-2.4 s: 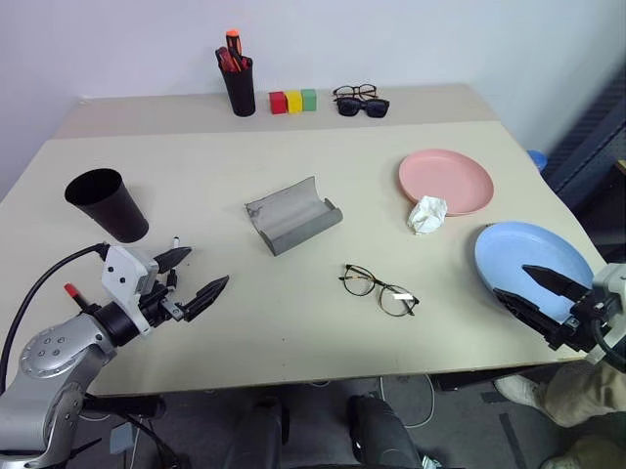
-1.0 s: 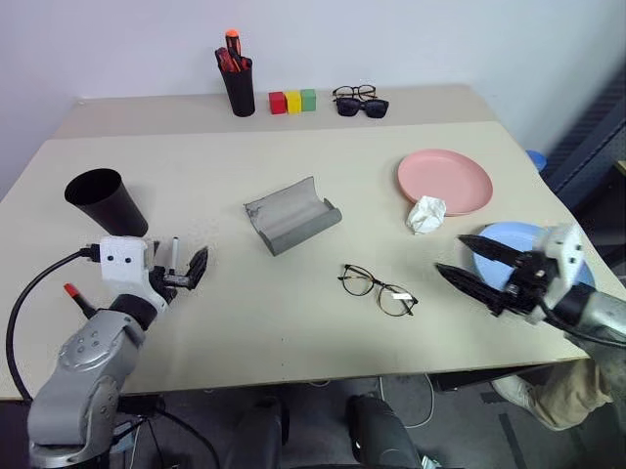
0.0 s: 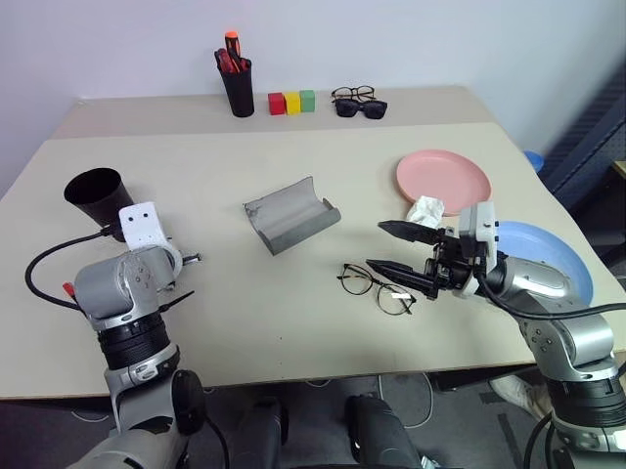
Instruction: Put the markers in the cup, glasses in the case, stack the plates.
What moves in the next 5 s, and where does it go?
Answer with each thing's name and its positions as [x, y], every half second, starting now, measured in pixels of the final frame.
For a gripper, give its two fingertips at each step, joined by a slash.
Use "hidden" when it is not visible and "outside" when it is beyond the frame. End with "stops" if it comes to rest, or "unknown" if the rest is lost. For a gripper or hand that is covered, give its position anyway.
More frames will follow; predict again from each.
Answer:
white marker: hidden hidden hidden [75, 131] [94, 174] [104, 206] [107, 204] [110, 202] hidden hidden hidden
red and black marker: [91, 310] [91, 310] [91, 310] [91, 310] [86, 312] [83, 313] [86, 310] [89, 307] [156, 235] [106, 125] [87, 114]
left gripper: [156, 260]/[178, 261] [134, 219]/[148, 220] [102, 169]/[113, 169] [69, 118]/[79, 117] [76, 169]/[88, 169] [54, 256]/[98, 243] [66, 284]/[95, 273] [78, 305]/[91, 297] [151, 218]/[160, 215] [96, 103]/[108, 102] [76, 92]/[87, 91]
right gripper: [378, 224]/[366, 261] [374, 216]/[362, 251] [371, 208]/[357, 242] [367, 199]/[352, 233] [364, 213]/[355, 249] [355, 237]/[354, 278] [345, 237]/[344, 278] [336, 235]/[336, 277] [341, 227]/[339, 267] [345, 212]/[337, 249] [345, 205]/[336, 242]

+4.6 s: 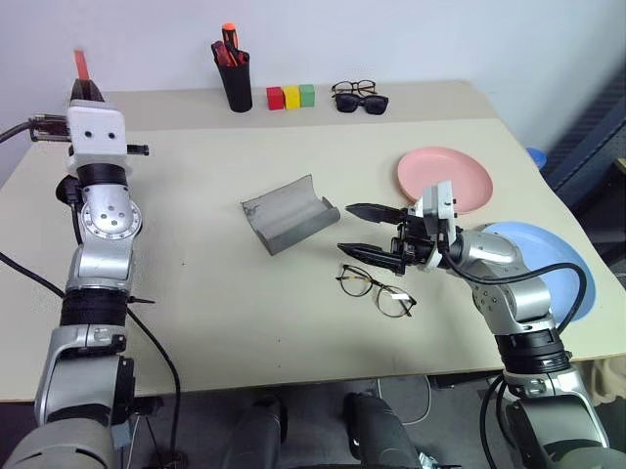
white marker: hidden hidden hidden hidden [95, 209] [99, 207] [105, 205] stops
red and black marker: [89, 102] [86, 117] [94, 156] [95, 178] [97, 199] [102, 198] [108, 195] stops
gray glasses case: [290, 215] [290, 215] [290, 215] [286, 215] [283, 215] [284, 228] [286, 245] [289, 257] [292, 246] stops
blue plate: [533, 271] [533, 271] [533, 271] [528, 267] [522, 264] [526, 266] [530, 269] stops
left gripper: [78, 79]/[90, 79] [75, 95]/[86, 94] [78, 129]/[99, 131] [184, 174]/[201, 178] [290, 220]/[302, 226] [288, 244]/[295, 252] [278, 263]/[284, 274] [271, 278]/[276, 292] [277, 266]/[283, 302] [267, 255]/[274, 295] [254, 262]/[255, 306]
right gripper: [345, 208]/[336, 245] [344, 204]/[335, 241] [347, 204]/[338, 240] [381, 209]/[367, 244] [415, 214]/[395, 247] [419, 218]/[399, 251] [423, 223]/[402, 255] [425, 227]/[404, 258] [426, 227]/[406, 257] [411, 248]/[394, 277] [391, 265]/[379, 290]

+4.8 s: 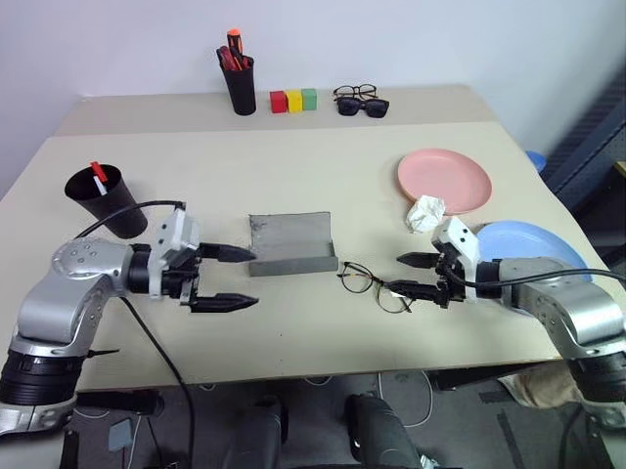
white marker: [110, 203] [106, 204] [106, 204] [106, 204] [106, 204] [106, 204] [104, 205] [98, 208] [95, 209] stops
red and black marker: [112, 193] [109, 194] [109, 194] [109, 194] [109, 194] [109, 194] [107, 195] [101, 198] [97, 199] stops
gray glasses case: [292, 243] [290, 244] [290, 244] [290, 244] [290, 244] [290, 244] [290, 244] [285, 247] [281, 247] stops
round thin-framed glasses with white tag: [376, 286] [373, 287] [371, 292] [370, 299] [370, 302] [368, 301] [365, 268] [330, 231] [299, 222] [289, 231] [279, 240]
blue plate: [531, 269] [531, 269] [531, 269] [531, 269] [530, 268] [529, 268] [528, 268] [525, 265] [522, 263] [519, 262] [516, 261]
crumpled white tissue: [424, 213] [424, 213] [424, 213] [424, 213] [423, 213] [422, 213] [422, 213] [418, 212] [415, 211] stops
left gripper: [257, 257]/[259, 300] [248, 268]/[248, 314] [245, 271]/[245, 317] [242, 272]/[244, 317] [242, 272]/[245, 317] [243, 272]/[247, 317] [242, 273]/[246, 318] [229, 279]/[236, 323] [217, 282]/[225, 325] stops
right gripper: [396, 259]/[382, 284] [382, 274]/[373, 299] [375, 281]/[369, 298] [370, 286]/[367, 293] [368, 291]/[366, 296] [365, 293]/[363, 298] [363, 262]/[361, 267] [328, 227]/[326, 232] [297, 220]/[295, 225] [288, 229]/[286, 234] [278, 237]/[276, 242]

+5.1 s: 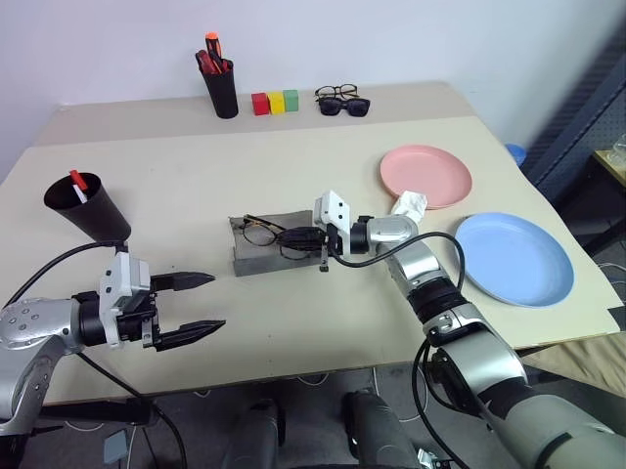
white marker: [90, 211] [83, 213] [82, 214] [82, 214] [88, 212] hidden [106, 202] stops
red and black marker: [93, 201] [86, 204] [85, 204] [85, 204] [91, 202] [104, 197] [108, 193] stops
gray glasses case: [275, 243] [271, 242] [270, 241] [283, 242] [289, 242] [300, 242] [306, 246] [308, 257] stops
round thin-framed glasses with white tag: [277, 238] [267, 204] [268, 220] [288, 238] [293, 244] [302, 244] [307, 245] hidden hidden hidden hidden
blue plate: [515, 260] [510, 257] [510, 257] [510, 257] [514, 259] [525, 266] stops
crumpled white tissue: [409, 209] [405, 208] [404, 208] [404, 208] [408, 209] [418, 212] stops
left gripper: [216, 278]/[227, 321] [215, 280]/[227, 323] [213, 281]/[225, 325] [213, 278]/[226, 321] [202, 234]/[223, 268] [235, 191]/[242, 200] [276, 205]/[279, 209] [289, 238]/[291, 243] [303, 242]/[305, 257] [318, 237]/[321, 265] [334, 233]/[336, 274]
right gripper: [276, 235]/[274, 240] [266, 204]/[264, 209] [266, 221]/[264, 226] [286, 238]/[284, 243] [309, 215]/[299, 251] [426, 265]/[403, 305] [480, 290]/[446, 326] [482, 276]/[444, 309] [482, 273]/[452, 297] [484, 275]/[464, 289] [486, 277]/[476, 281]

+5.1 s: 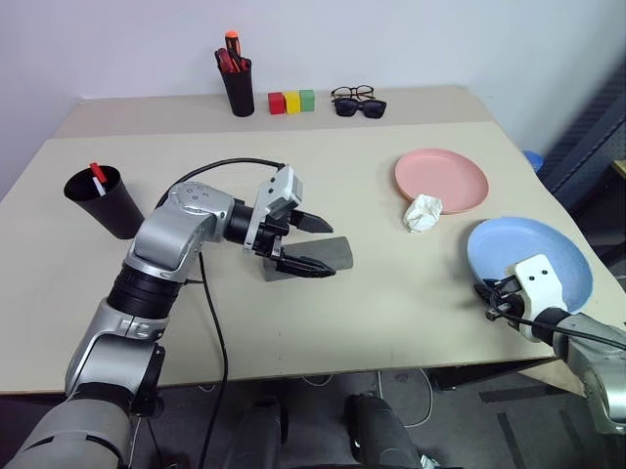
white marker: [108, 204] [108, 204] [108, 204] [108, 204] [106, 205] [106, 205] [97, 208] stops
red and black marker: [111, 194] [111, 194] [111, 194] [111, 194] [109, 195] [109, 195] [100, 198] stops
blue plate: [530, 266] [524, 255] [525, 255] [523, 253] [528, 250] [499, 171] [436, 174] stops
crumpled white tissue: [423, 213] [423, 213] [425, 214] [422, 212] [422, 212] [422, 212] [409, 217] [405, 218] [407, 220] [415, 217] [436, 149]
left gripper: [334, 231]/[336, 273] [329, 226]/[336, 266] [314, 226]/[325, 264] [315, 224]/[326, 261] [313, 224]/[324, 261] [309, 225]/[321, 263] [293, 229]/[311, 265] [295, 227]/[313, 262] [294, 222]/[314, 258] [292, 212]/[315, 247] [284, 186]/[313, 220]
right gripper: [483, 279]/[474, 285] [468, 196]/[459, 203] [482, 220]/[450, 231] [491, 255]/[470, 266] [489, 256]/[480, 261] [465, 188]/[458, 191] [430, 190]/[415, 196] [443, 209]/[416, 229] [416, 208]/[386, 229] [413, 216]/[404, 226] [434, 149]/[424, 157]

